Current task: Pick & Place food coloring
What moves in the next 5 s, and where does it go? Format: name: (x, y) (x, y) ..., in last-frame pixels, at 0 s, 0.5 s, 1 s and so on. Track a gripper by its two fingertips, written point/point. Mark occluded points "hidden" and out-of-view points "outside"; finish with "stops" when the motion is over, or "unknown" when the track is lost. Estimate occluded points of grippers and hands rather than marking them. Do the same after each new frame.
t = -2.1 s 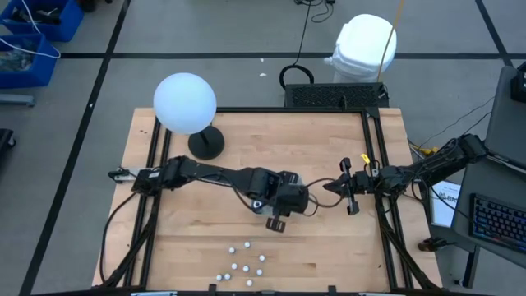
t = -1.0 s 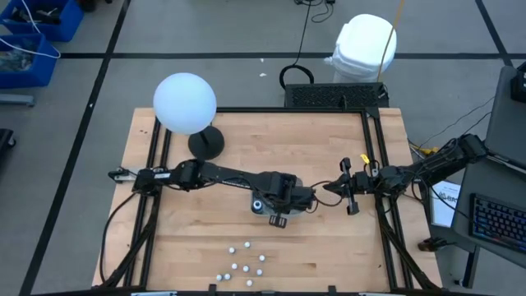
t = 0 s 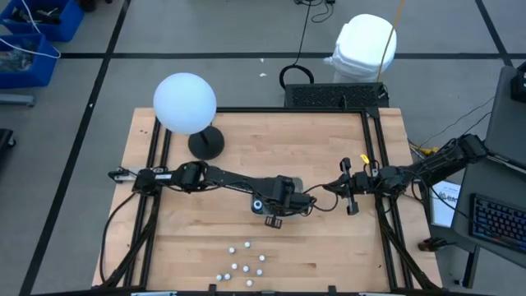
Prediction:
robot's left gripper: (279, 201)/(278, 205) (285, 199)/(282, 208) (272, 201)/(270, 217) (244, 242)/(240, 254) (234, 231)/(233, 231) (225, 224)/(224, 225) (211, 206)/(211, 207) (211, 199)/(211, 199) (214, 190)/(214, 191) (216, 191)/(216, 191) (216, 194)/(216, 195)
robot's right gripper: (323, 188)/(323, 188) (323, 188)/(323, 188) (323, 188)/(323, 188) (323, 188)/(323, 188) (323, 188)/(323, 188) (323, 188)/(323, 188) (323, 188)/(323, 188) (323, 196)/(323, 196) (289, 229)/(289, 229) (259, 255)/(259, 254) (264, 266)/(261, 257)

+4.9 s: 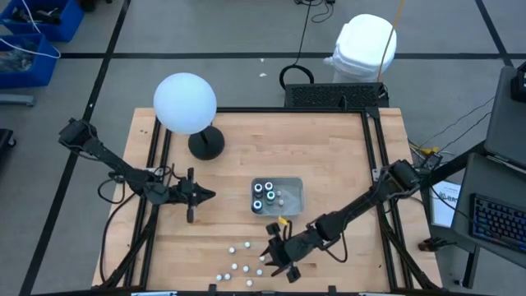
small white-capped food coloring bottle: (262, 258) (262, 258) (262, 258) (262, 258) (262, 259) (264, 253) (272, 223) (283, 194) (286, 194) (285, 193) hidden
robot's right gripper: (263, 264)/(260, 256) (259, 262)/(255, 250) (261, 266)/(258, 255) (261, 264)/(258, 253) (260, 262)/(258, 254) (261, 262)/(260, 260) (272, 215)/(272, 212) (282, 194)/(282, 192) (283, 196)/(284, 194) (283, 193)/(284, 191) (283, 190)/(284, 188)

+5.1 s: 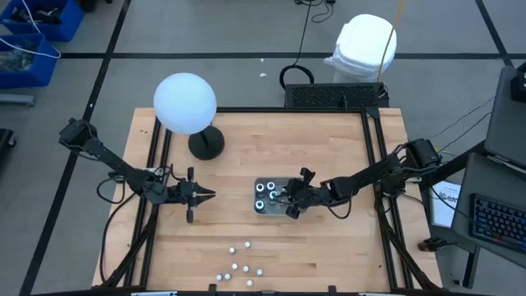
robot's right gripper: (282, 190)/(283, 188) (281, 192)/(283, 188) (283, 190)/(285, 183) (280, 214)/(280, 212) (266, 255)/(266, 255) (246, 246)/(246, 246) (238, 250)/(237, 246) (244, 250)/(243, 241) stops

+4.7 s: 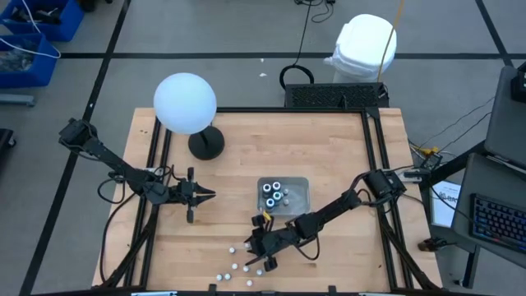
small white-capped food coloring bottle: (247, 245) (248, 245) (248, 246) (266, 225) (283, 205) (290, 196) (291, 195) (290, 196) (290, 200) (291, 205) (291, 207)
robot's right gripper: (246, 250)/(245, 242) (246, 248)/(245, 244) (248, 247)/(247, 244) (276, 214)/(277, 212) (290, 196)/(291, 193) (286, 195)/(287, 193) (287, 193)/(288, 191) (286, 195)/(288, 190) (288, 196)/(289, 193) (315, 191)/(315, 190) (323, 183)/(323, 183)

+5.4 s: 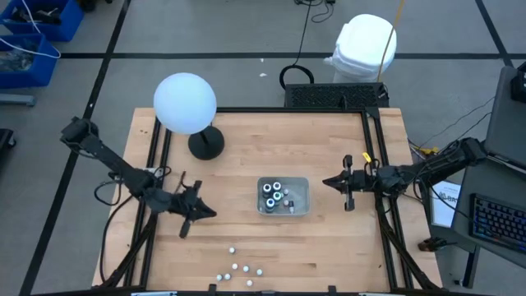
robot's left gripper: (218, 215)/(218, 216) (236, 237)/(236, 239) (239, 248)/(235, 261) (237, 242)/(233, 256) (236, 245)/(231, 258) (236, 245)/(232, 258) (236, 245)/(231, 258) (235, 249)/(233, 254) (240, 244)/(239, 247) (280, 226)/(279, 229) (301, 194)/(301, 198)

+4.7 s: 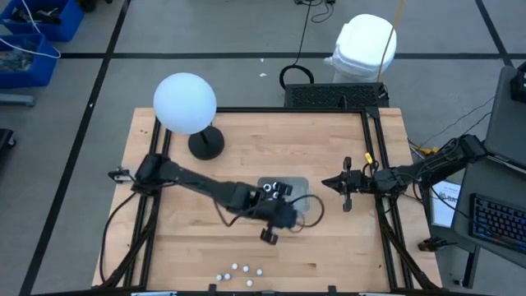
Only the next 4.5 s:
robot's left gripper: (294, 212)/(293, 215) (305, 194)/(304, 197) (299, 190)/(299, 193) (301, 186)/(301, 189) (297, 187)/(297, 190) (299, 184)/(298, 191) (282, 207)/(280, 217) (236, 258)/(234, 269) (213, 269)/(211, 285) (221, 269)/(219, 287)

